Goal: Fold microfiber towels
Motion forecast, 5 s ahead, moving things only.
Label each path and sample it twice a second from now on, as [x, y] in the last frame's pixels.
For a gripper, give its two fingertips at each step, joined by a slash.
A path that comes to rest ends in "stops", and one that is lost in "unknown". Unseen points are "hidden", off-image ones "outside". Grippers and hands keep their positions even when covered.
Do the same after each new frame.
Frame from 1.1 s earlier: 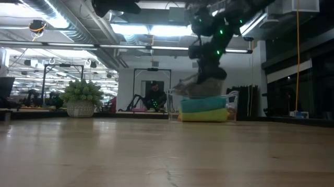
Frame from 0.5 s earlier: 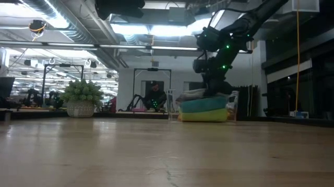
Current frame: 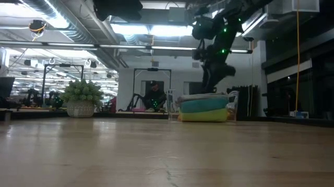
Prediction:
robot's left gripper: [140, 19]/[141, 10] [140, 19]/[140, 10] [135, 14]/[135, 7] [114, 27]/[114, 21] [101, 35]/[100, 28] [99, 47]/[97, 41] [98, 52]/[96, 45] stops
robot's right gripper: [206, 92]/[202, 88] [212, 61]/[213, 65] [232, 49]/[230, 56] [240, 40]/[236, 51] [254, 49]/[250, 59] [260, 57]/[257, 66] [262, 60]/[258, 67] [263, 58]/[256, 64] stops

